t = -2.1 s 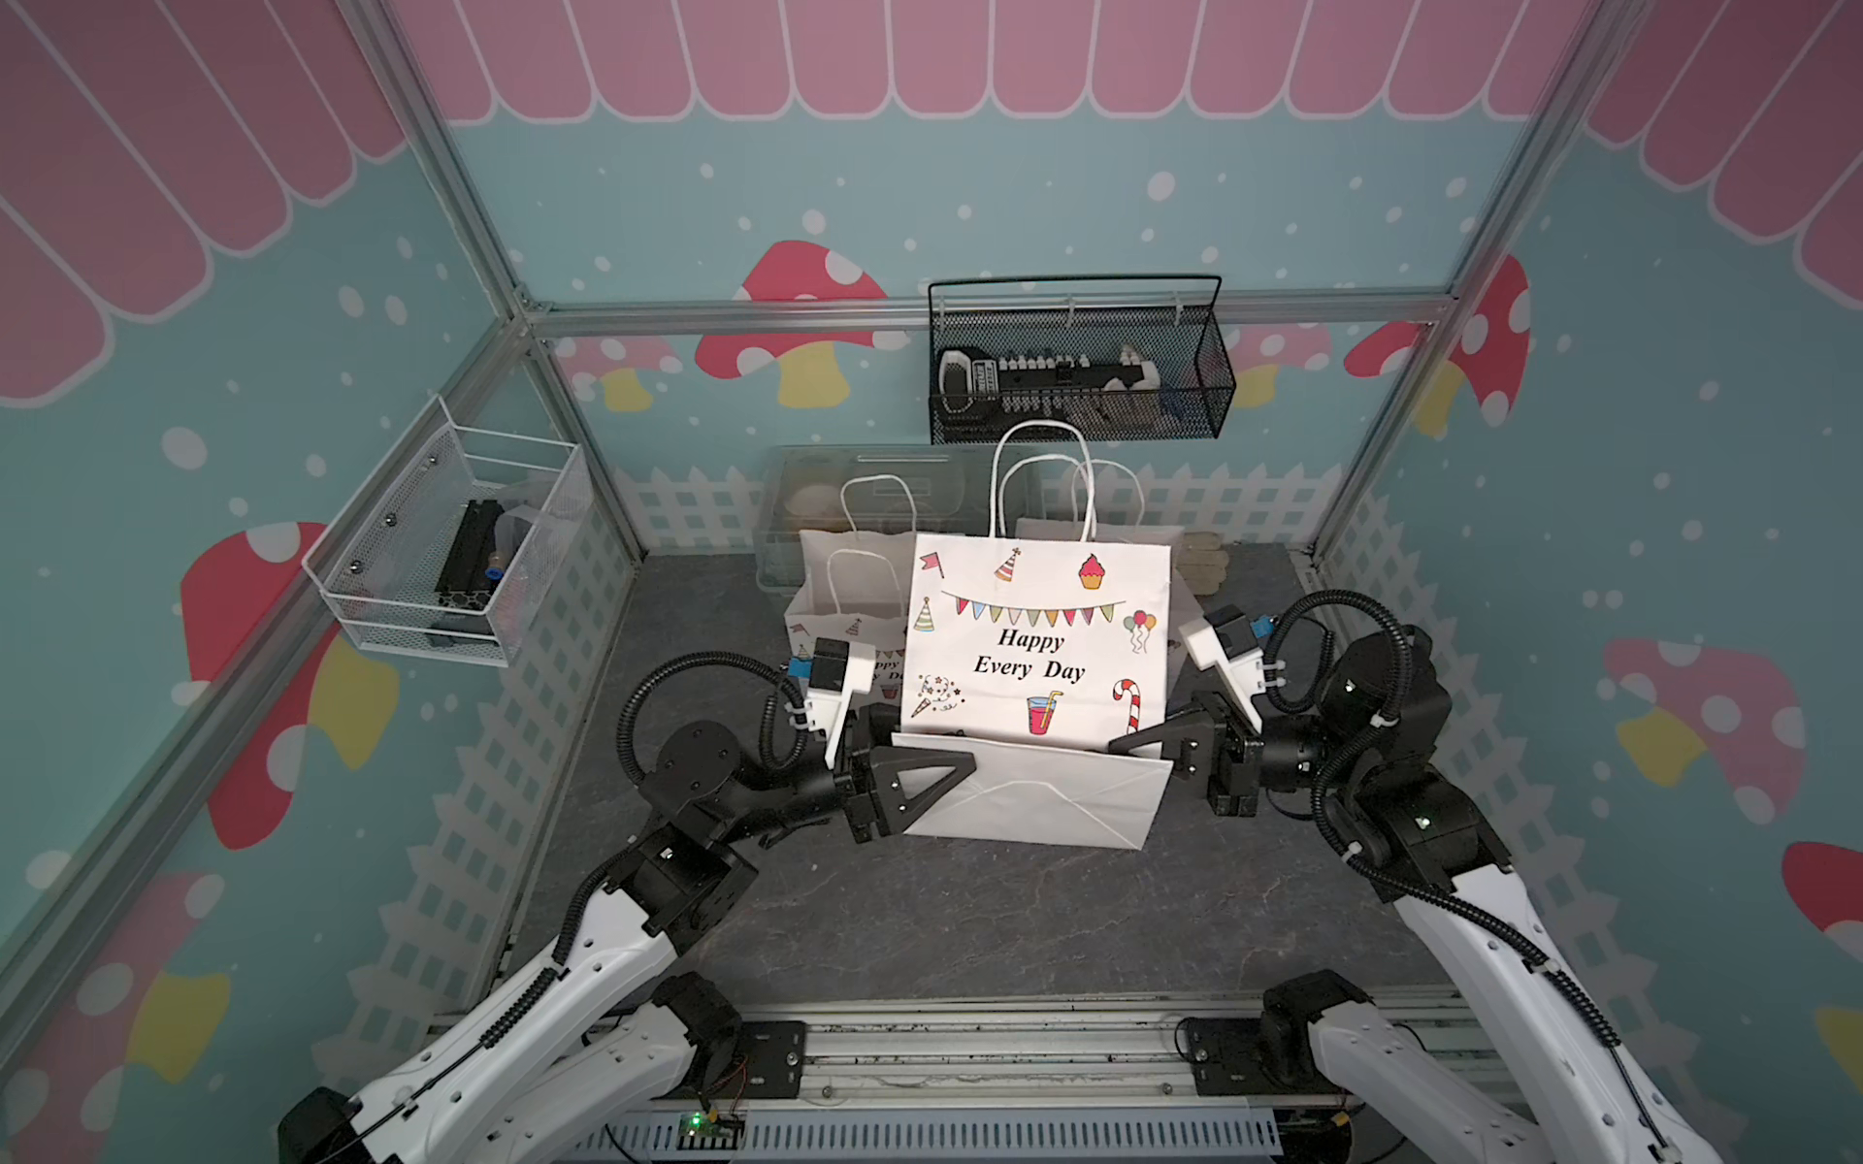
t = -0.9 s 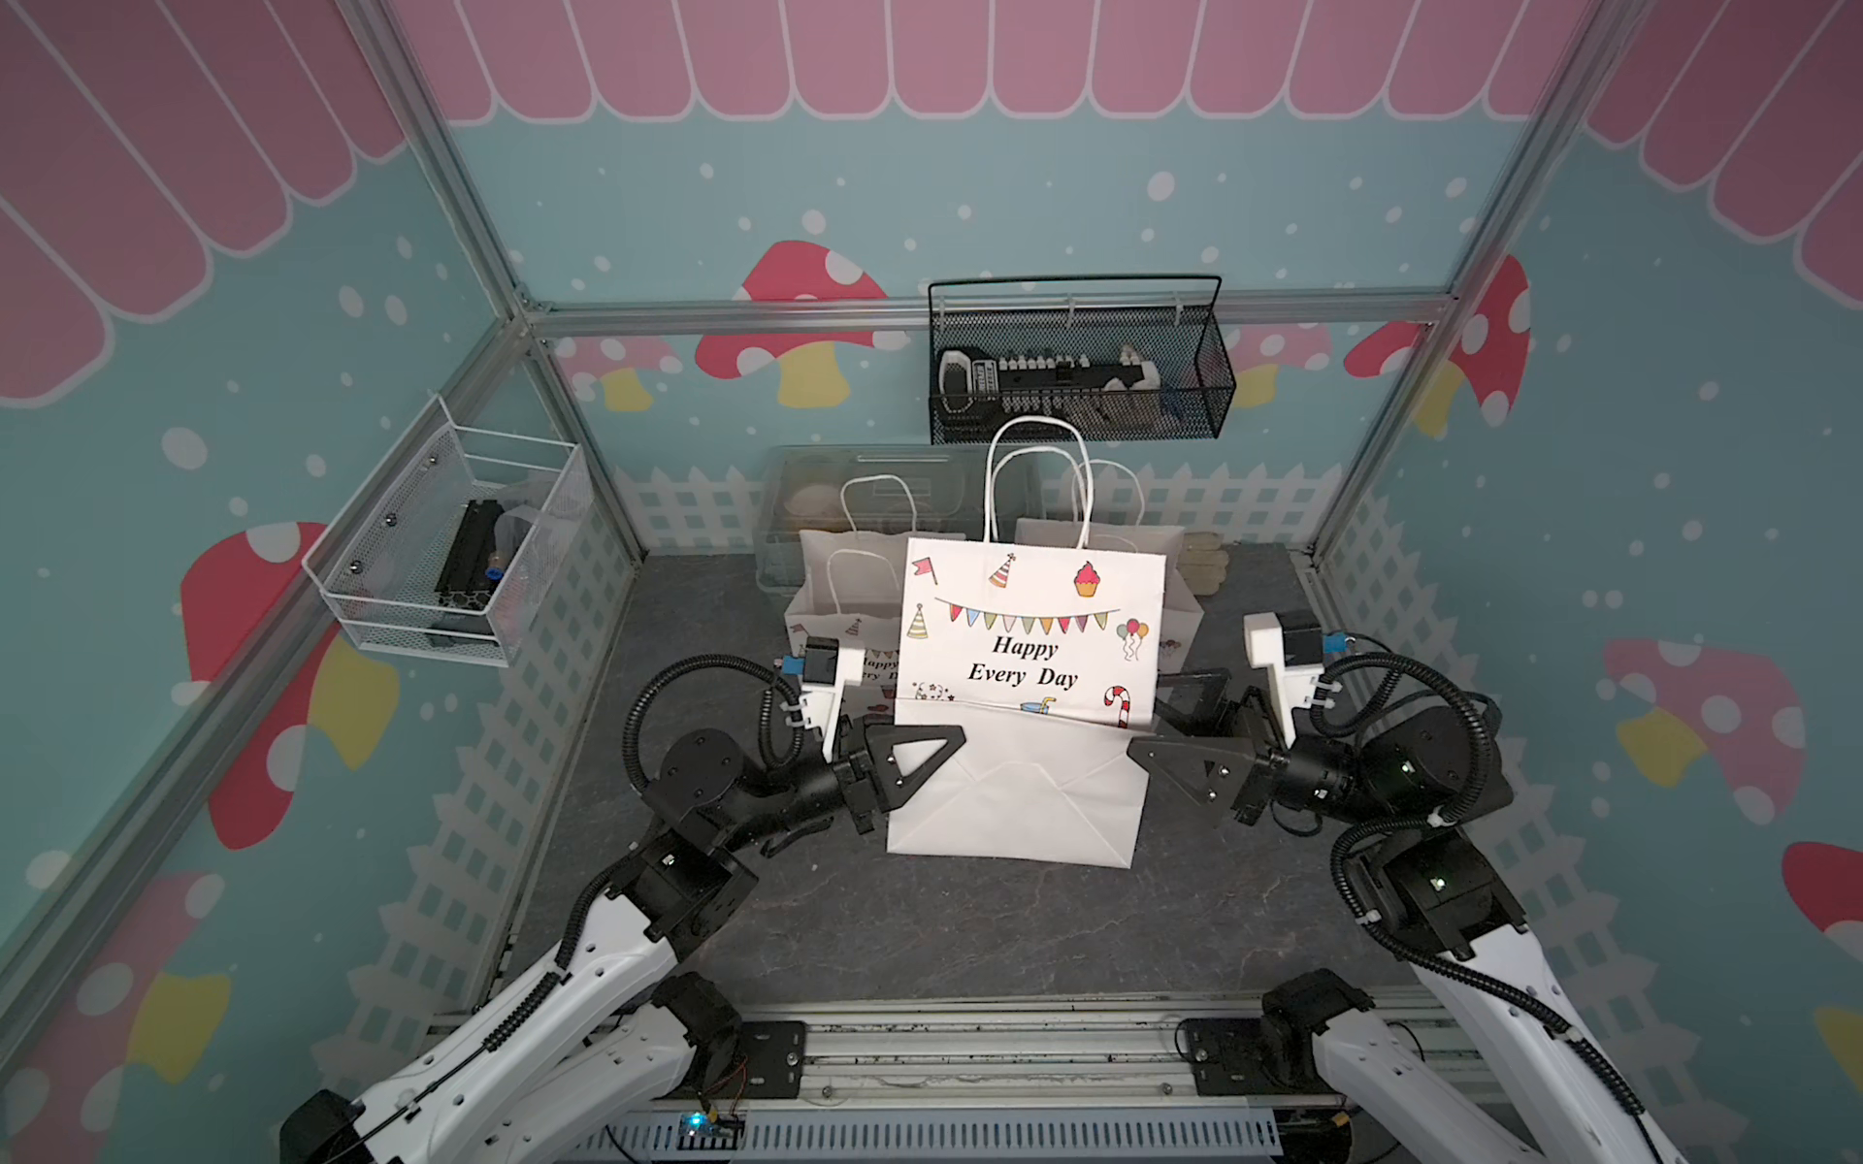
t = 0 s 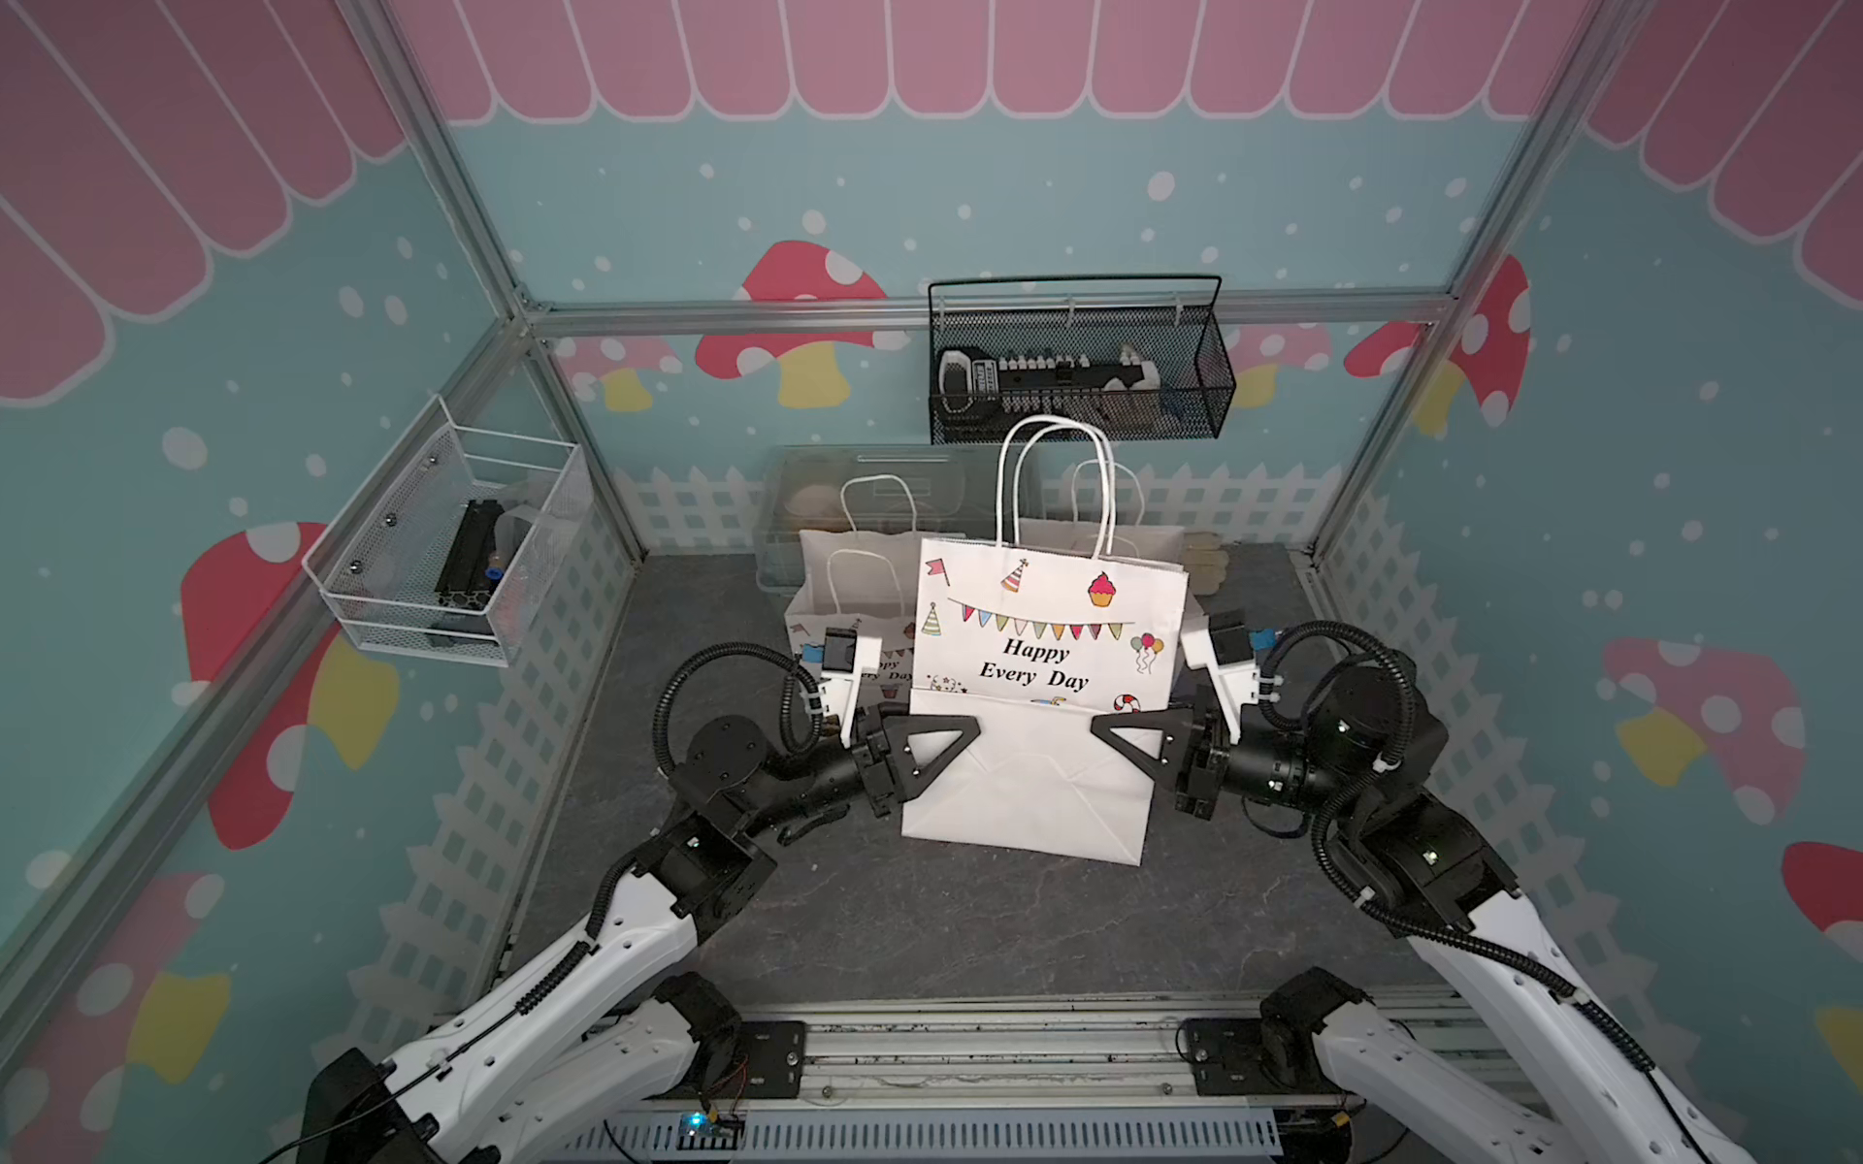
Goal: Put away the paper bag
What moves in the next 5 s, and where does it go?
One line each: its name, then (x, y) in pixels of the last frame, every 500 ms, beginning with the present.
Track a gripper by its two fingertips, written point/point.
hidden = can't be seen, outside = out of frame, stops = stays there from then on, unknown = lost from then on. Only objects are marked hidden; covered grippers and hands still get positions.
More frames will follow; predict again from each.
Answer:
white printed paper gift bag: (1039, 698) (1039, 716) (1055, 739) (1077, 760) (1094, 784) (1151, 810) (1218, 822) (1262, 835) (1265, 851) (1261, 861) (1248, 871)
robot's left gripper: (971, 717)/(977, 727) (965, 719)/(972, 734) (974, 733)/(976, 735) (1021, 754)/(1022, 755) (1051, 782)/(1053, 783) (1122, 811)/(1124, 811) (1188, 816)/(1189, 816) (1234, 823)/(1236, 823) (1229, 849)/(1231, 849) (1220, 853)/(1224, 852) (1191, 867)/(1228, 850)
robot's right gripper: (1094, 723)/(1095, 719) (1092, 737)/(1093, 734) (1094, 754)/(1097, 747) (1130, 760)/(1182, 721) (1201, 747)/(1280, 721) (1210, 747)/(1290, 720) (1221, 754)/(1302, 727) (1230, 755)/(1312, 730) stops

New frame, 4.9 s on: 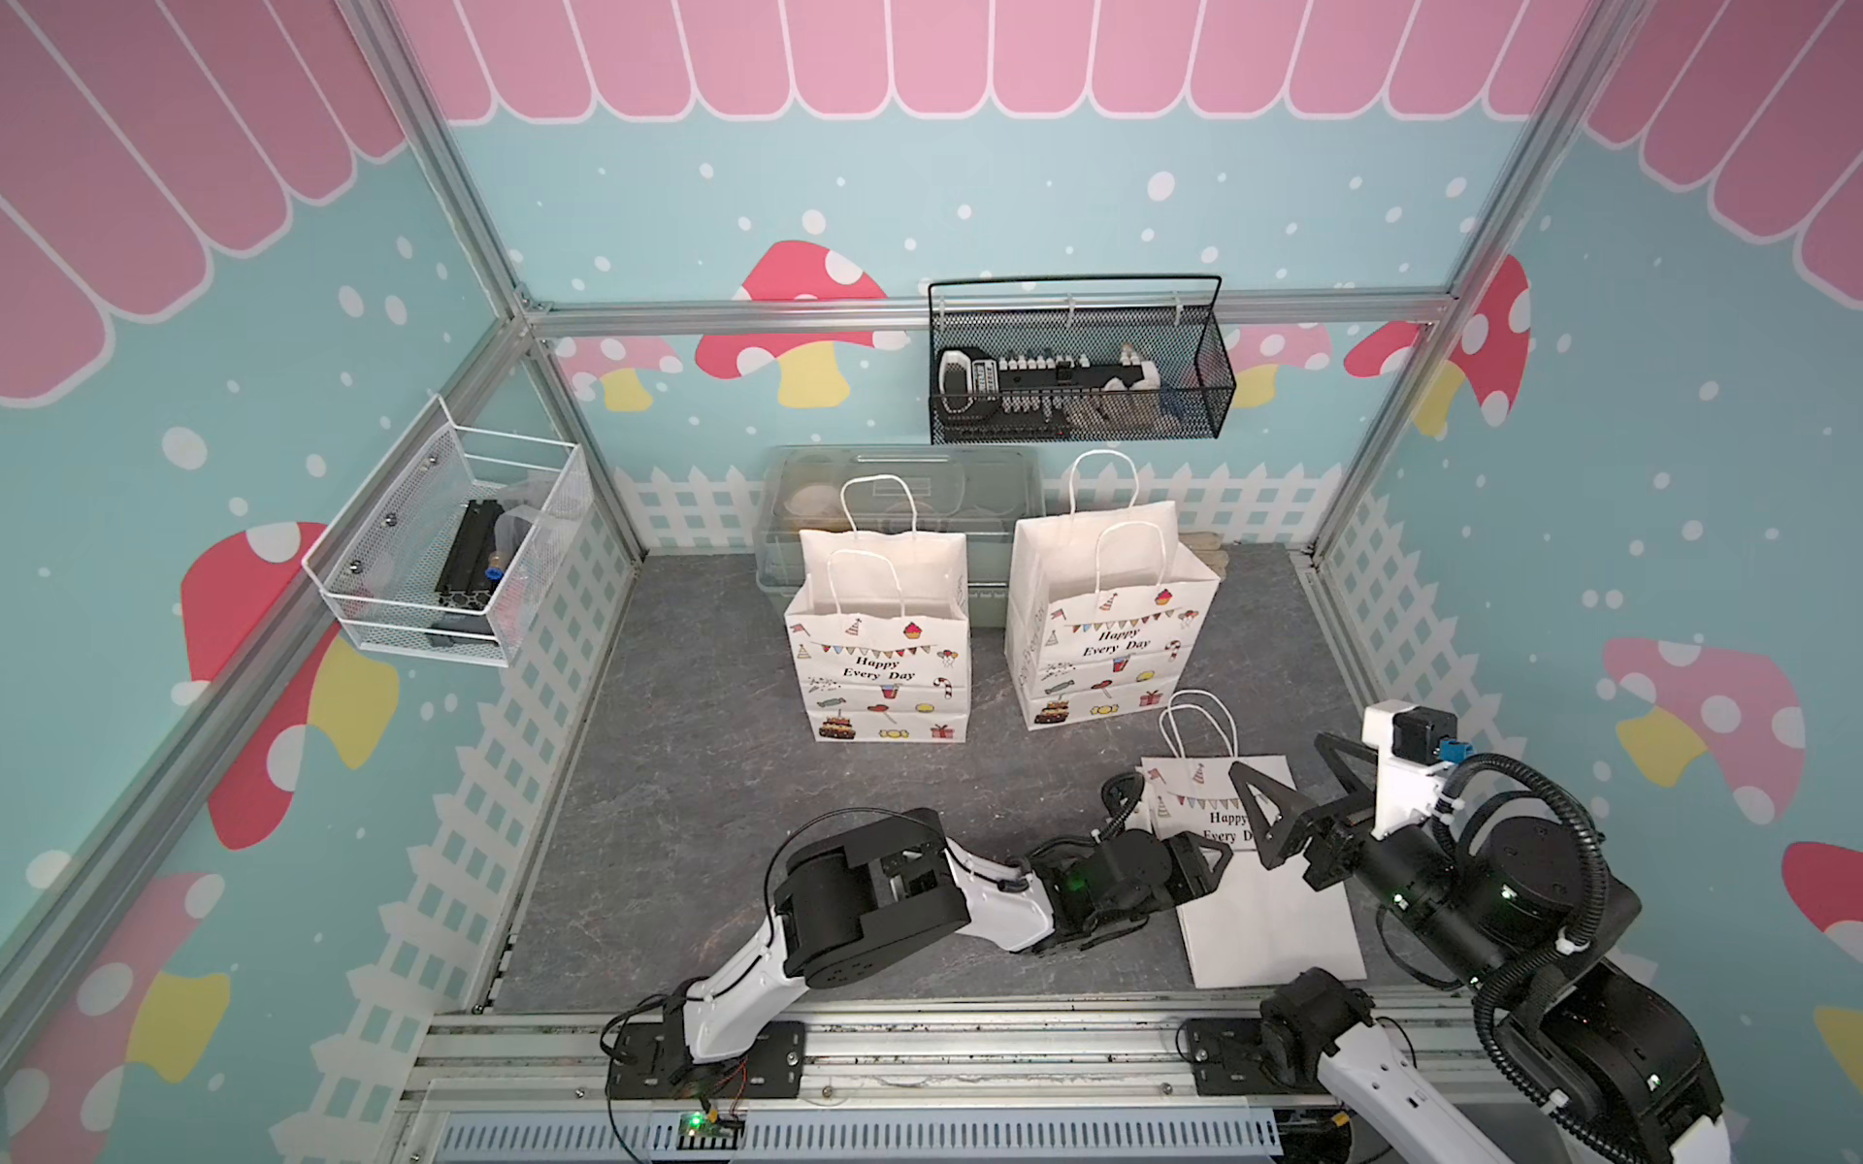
white printed paper gift bag: (1252, 870) (1234, 873) (1208, 870) (1186, 871) (1182, 879) (1182, 879) (1183, 879) (1189, 879) (1207, 881) (1228, 883) (1242, 880)
robot's left gripper: (1198, 864)/(1230, 851) (1166, 870)/(1217, 846) (1133, 869)/(1191, 853) (1096, 810)/(1169, 814) (1000, 766)/(1075, 775) (1041, 817)/(1104, 834) (1080, 857)/(1126, 875) (1089, 875)/(1125, 889) (1111, 881)/(1134, 890) (1145, 873)/(1147, 874) (1157, 852)/(1159, 852)
robot's right gripper: (1233, 765)/(1314, 739) (1231, 766)/(1312, 739) (1224, 771)/(1302, 743) (1203, 780)/(1278, 751) (1173, 784)/(1245, 755) (1176, 779)/(1251, 752) (1197, 777)/(1277, 752) stops

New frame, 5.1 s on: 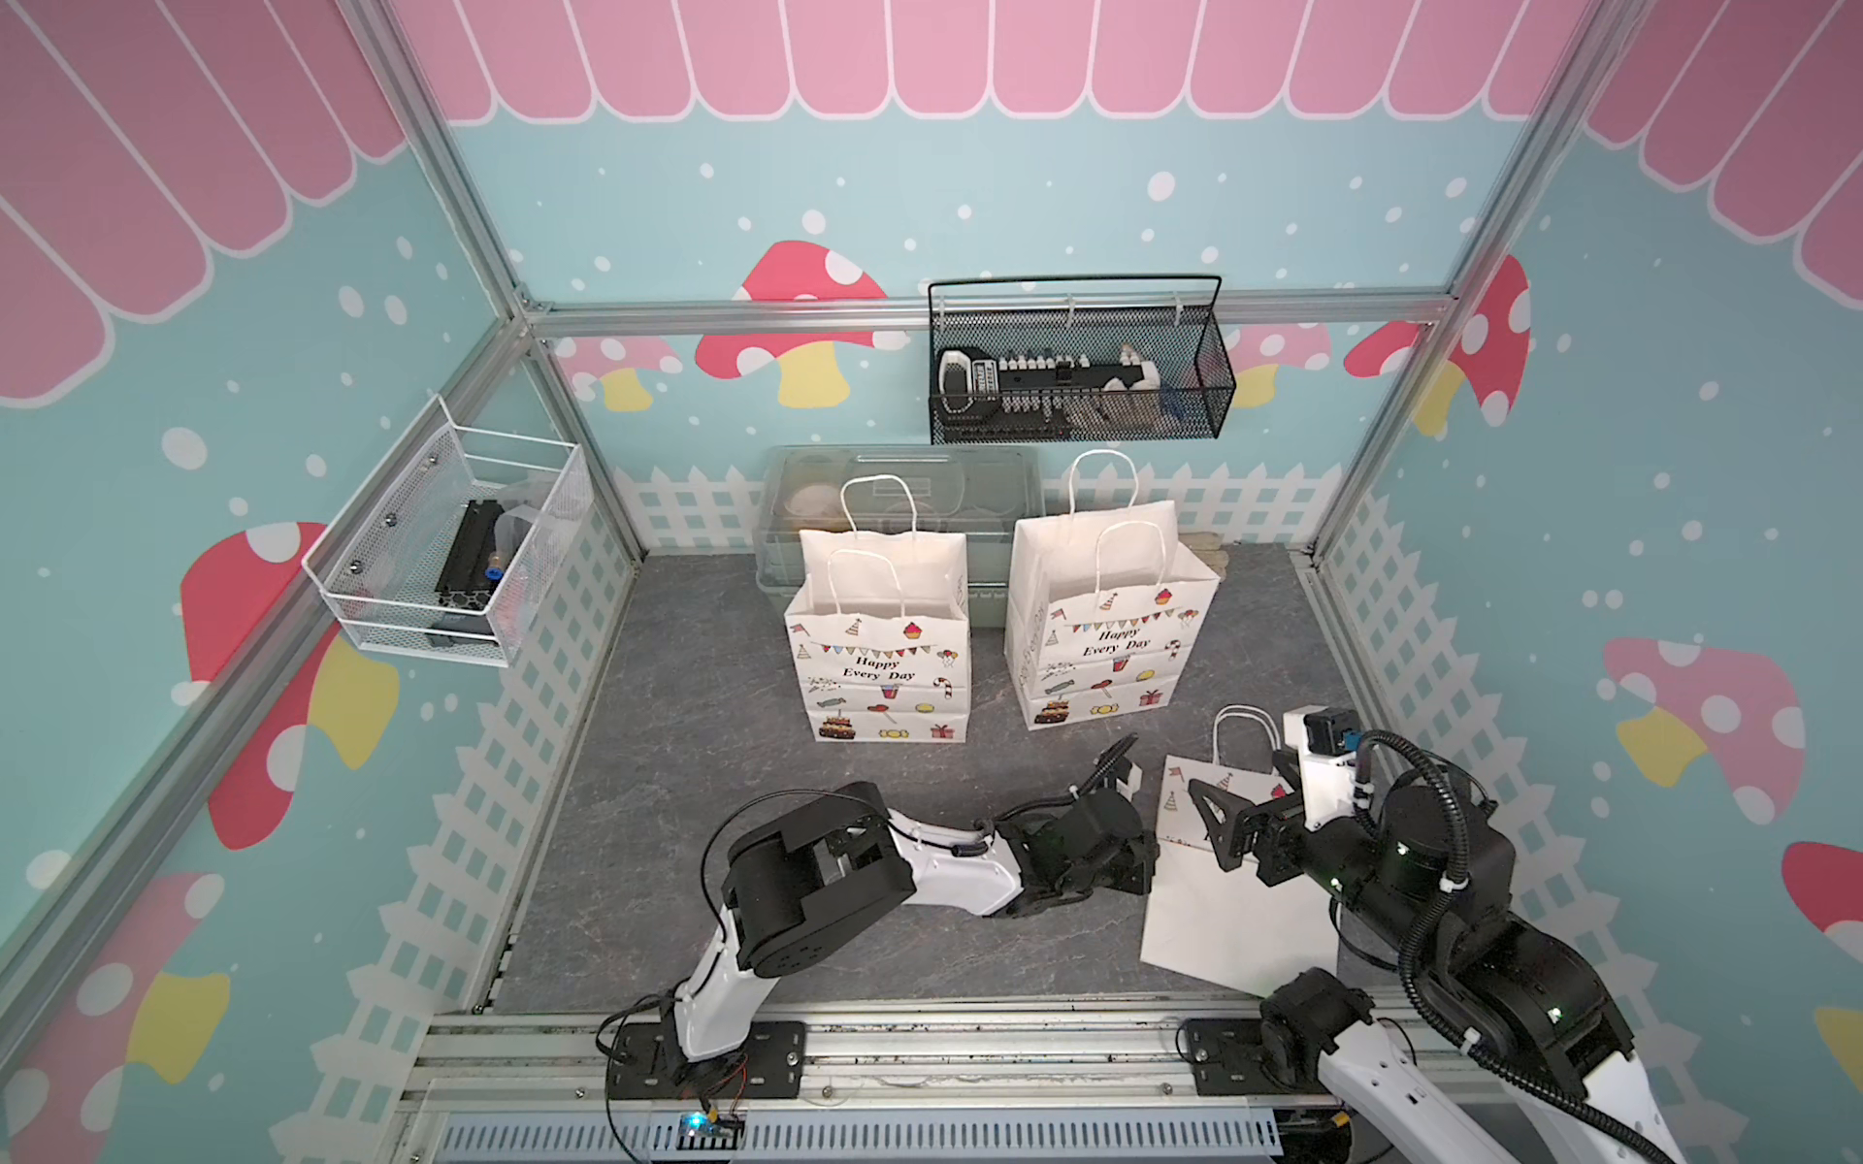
white printed paper gift bag: (1243, 879) (1253, 879) (1258, 879) (1258, 879) (1258, 879) (1253, 864) (1252, 839) stops
robot's left gripper: (1156, 849)/(1158, 849) (1156, 814)/(1189, 827) (1191, 831)/(1224, 852) (1186, 831)/(1220, 854) (1188, 852)/(1207, 865) (1190, 850)/(1191, 851) (1200, 823)/(1201, 824) (1190, 822)/(1214, 834) (1143, 741)/(1184, 763) (1036, 614)/(1090, 641) (1042, 618)/(1084, 643)
robot's right gripper: (1190, 783)/(1270, 757) (1190, 784)/(1270, 757) (1200, 778)/(1281, 752) (1200, 779)/(1281, 753) (1199, 781)/(1279, 753) (1200, 782)/(1279, 754) (1199, 782)/(1279, 755) (1198, 782)/(1277, 755) (1175, 743)/(1257, 717) (1205, 614)/(1292, 620) (1235, 611)/(1321, 622)

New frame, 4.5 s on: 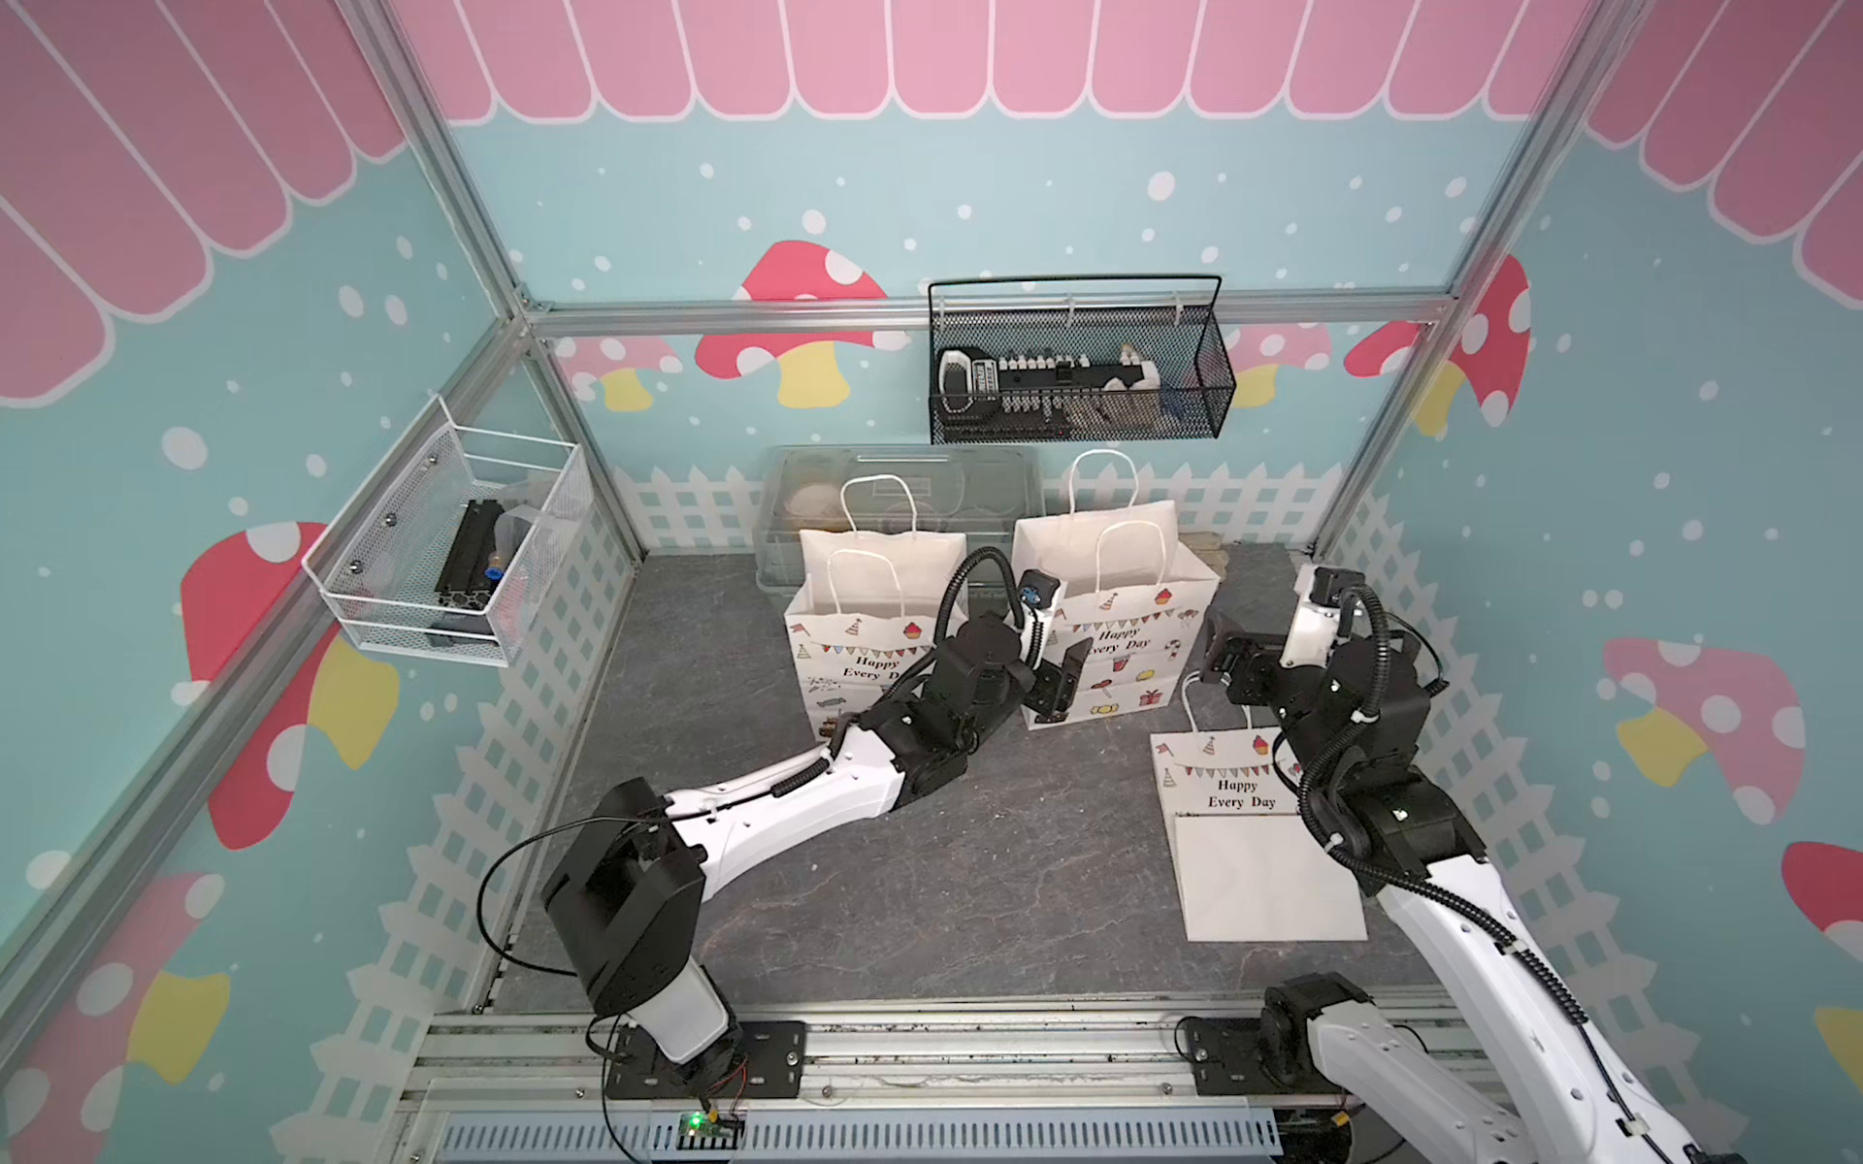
white printed paper gift bag: (1109, 611) (1116, 607) (1124, 602) (1108, 616) (1043, 612) (1001, 597) (990, 588) (977, 567) stops
robot's left gripper: (1033, 613)/(1089, 642) (1045, 618)/(1085, 642) (1075, 620)/(1077, 621) (1070, 605)/(1072, 606) (1002, 560)/(1004, 561) (890, 491)/(891, 492) (879, 461)/(880, 462) (862, 445)/(862, 447) (877, 439)/(876, 440) (865, 450)/(865, 451) (844, 439)/(843, 440)
robot's right gripper: (1208, 610)/(1296, 617) (1235, 611)/(1321, 623) (1233, 615)/(1315, 626) (1233, 617)/(1312, 626) (1260, 610)/(1349, 609) (1176, 649)/(1222, 616) (1153, 653)/(1175, 617) (1078, 687)/(1082, 632) (1051, 694)/(1051, 631) (1067, 702)/(1070, 628) (1072, 731)/(1095, 657)

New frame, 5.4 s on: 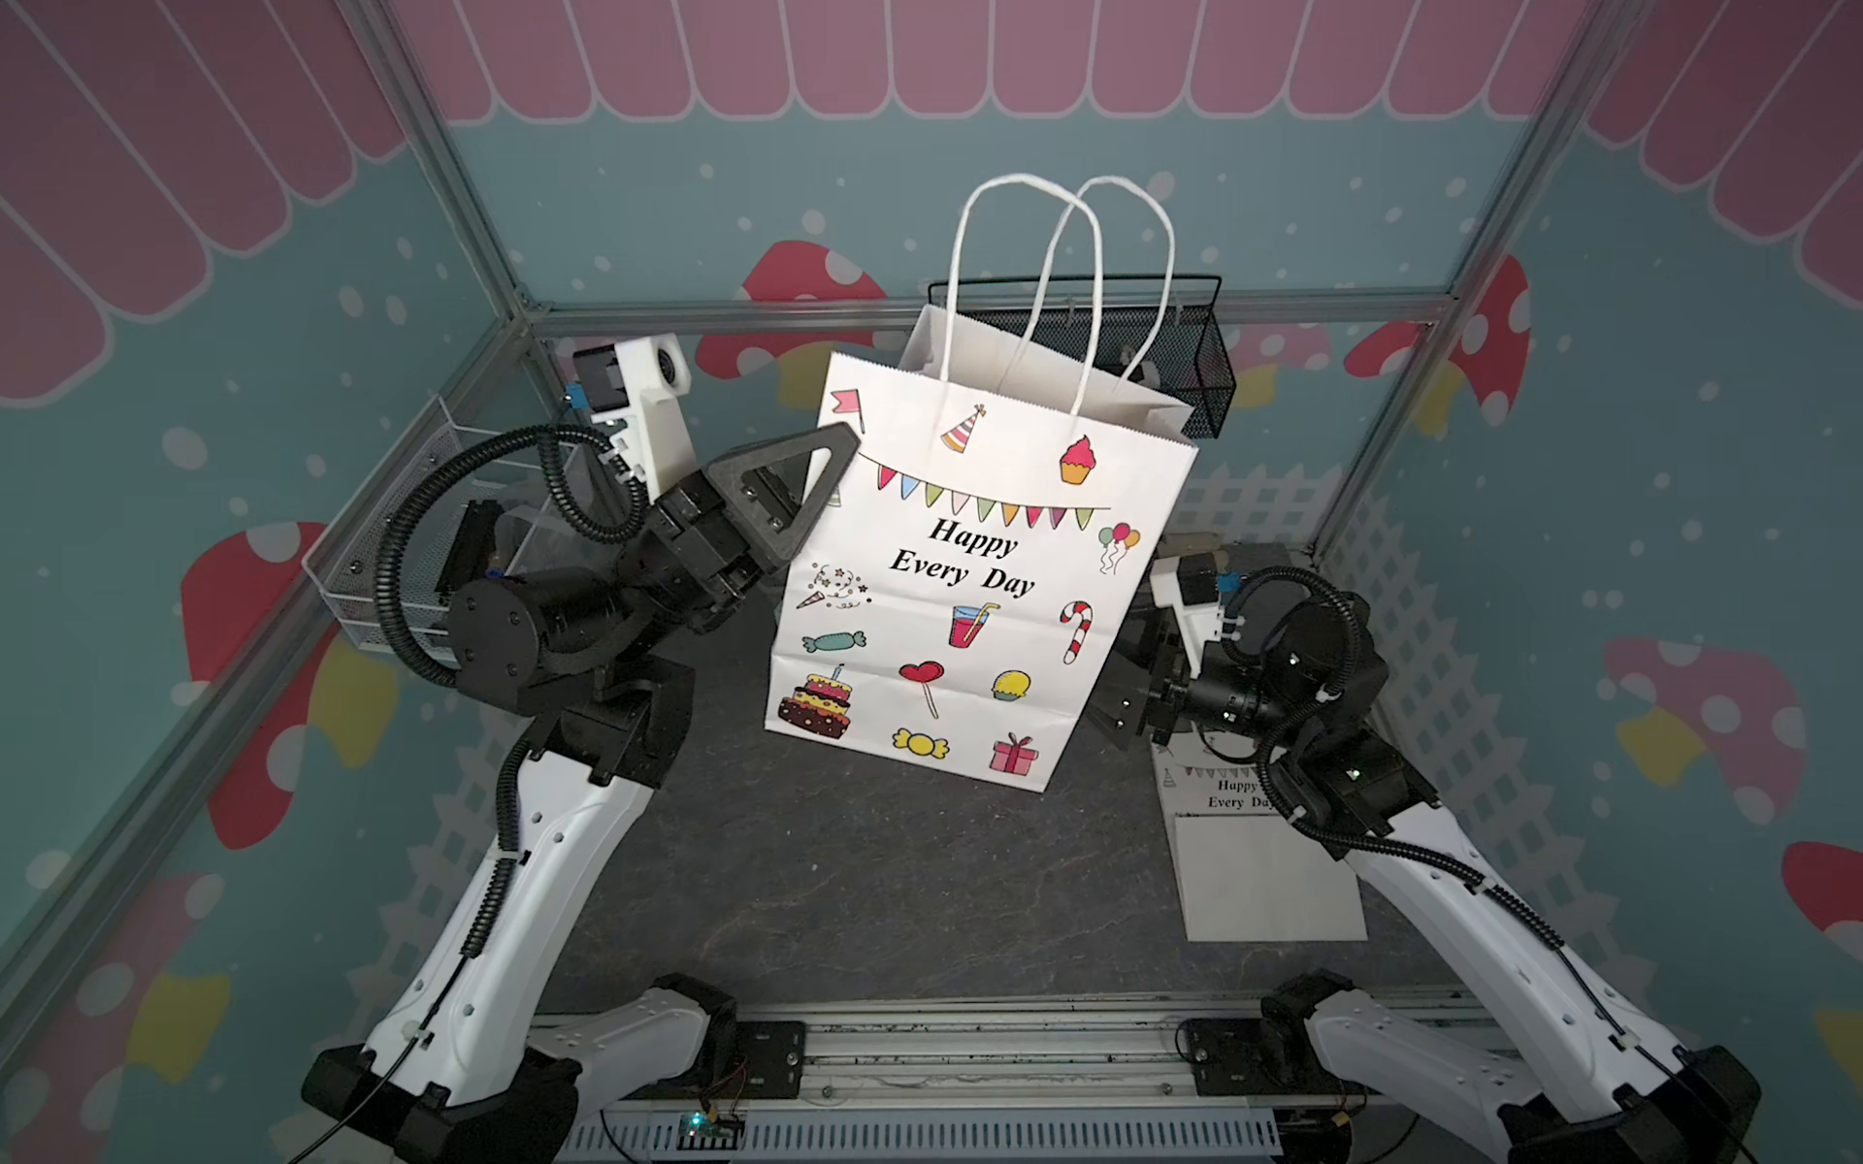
white printed paper gift bag: (972, 547) (967, 542) (964, 543) (965, 549) (967, 552) (969, 565) (961, 579) (955, 556) (973, 575) (988, 596) (993, 618)
robot's left gripper: (853, 436)/(852, 437) (877, 437)/(876, 438) (860, 436)/(858, 437) (841, 447)/(839, 447) (911, 465)/(909, 465) (871, 453)/(869, 454) (836, 445)/(834, 446) (846, 439)/(844, 440) (856, 449)/(854, 449) (901, 448)/(900, 448) (899, 470)/(898, 470)
robot's right gripper: (1055, 681)/(1078, 623) (1023, 680)/(1040, 622) (1042, 680)/(1069, 619) (1043, 656)/(1073, 612) (1003, 662)/(1025, 614) (1022, 673)/(1035, 608) (1076, 680)/(1086, 608) (1065, 680)/(1049, 614) (1060, 672)/(1053, 607) (1063, 680)/(1051, 626) (1060, 661)/(1059, 647)

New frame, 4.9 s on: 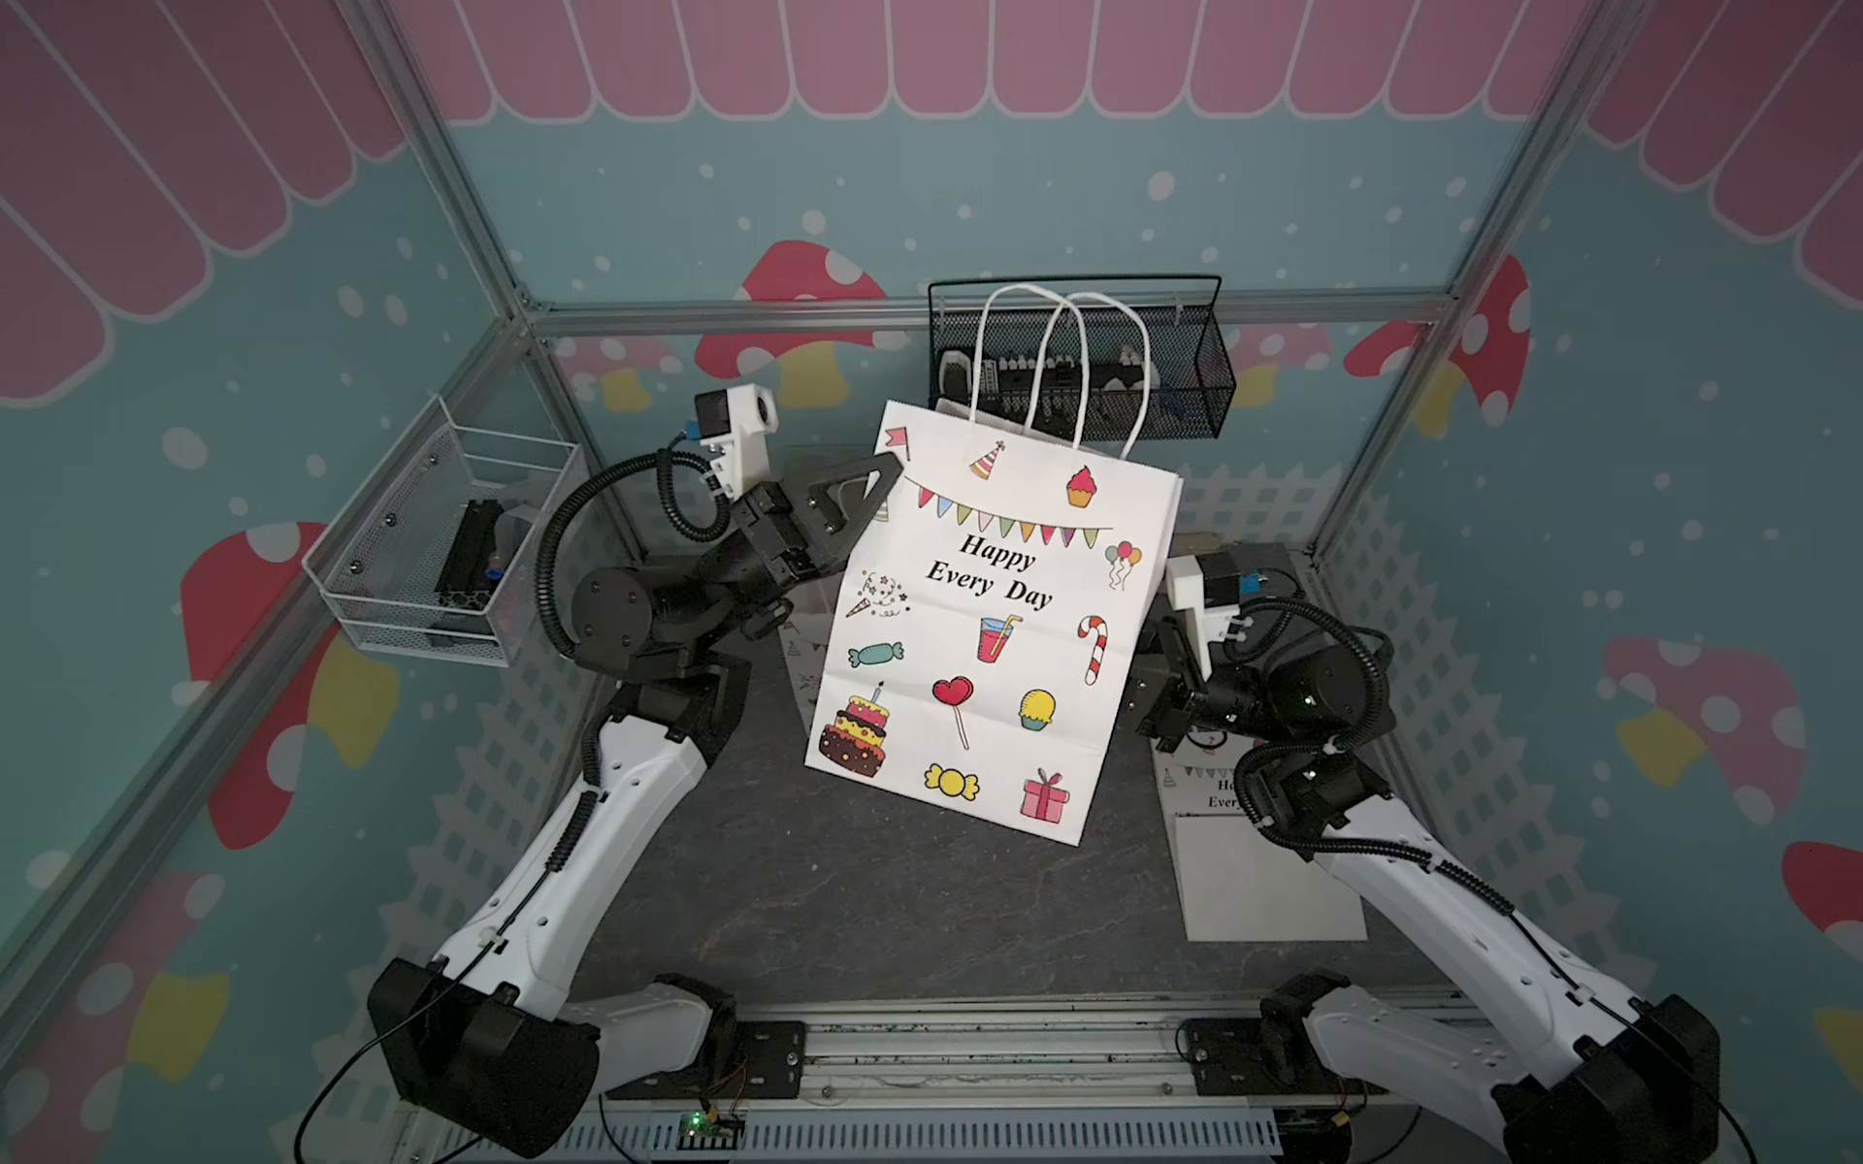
white printed paper gift bag: (993, 617) (996, 620) (1010, 640) (1015, 655) (1022, 652) (1022, 657) (1022, 662) (1030, 682) (1015, 694) (1008, 682) (1006, 665)
robot's left gripper: (897, 464)/(896, 464) (901, 517)/(904, 520) (889, 574)/(908, 589) (945, 645)/(952, 657) (937, 659)/(945, 679) (953, 660)/(953, 660) (955, 673)/(955, 674) (970, 697)/(971, 698) (945, 700)/(946, 702) (925, 695)/(926, 697) (919, 674)/(921, 675)
robot's right gripper: (1061, 666)/(1058, 645) (1066, 655)/(1066, 651) (1082, 665)/(1083, 662) (1083, 675)/(1083, 671) (1096, 675)/(1096, 671) (1100, 683)/(1099, 671) (1136, 743)/(1131, 646) (1107, 701)/(1099, 627) (1137, 742)/(1122, 648) (1140, 732)/(1114, 640) (1065, 674)/(1061, 635)

